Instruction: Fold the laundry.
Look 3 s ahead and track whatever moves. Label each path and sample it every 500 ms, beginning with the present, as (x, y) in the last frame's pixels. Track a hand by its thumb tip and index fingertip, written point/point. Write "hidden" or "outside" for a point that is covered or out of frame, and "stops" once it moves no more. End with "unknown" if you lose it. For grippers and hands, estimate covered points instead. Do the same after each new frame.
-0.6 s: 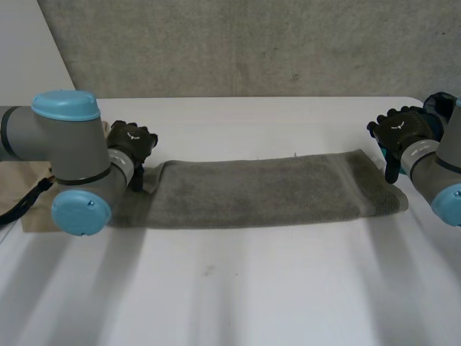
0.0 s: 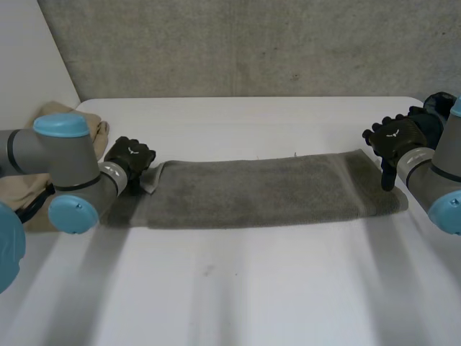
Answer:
grey towel: (256, 192) (245, 167) (234, 141) (230, 137) (236, 166) (243, 196) (246, 213)
left robot hand: (134, 192)/(153, 157) (113, 134)/(121, 107) (91, 75)/(90, 57) (78, 68)/(71, 55) (77, 138)/(74, 125) (76, 209)/(76, 195) (75, 251)/(77, 237)
right robot hand: (388, 189)/(367, 138) (380, 146)/(364, 111) (373, 104)/(361, 83) (376, 104)/(365, 90) (397, 167)/(382, 150) (417, 230)/(398, 209) (429, 268)/(408, 245)

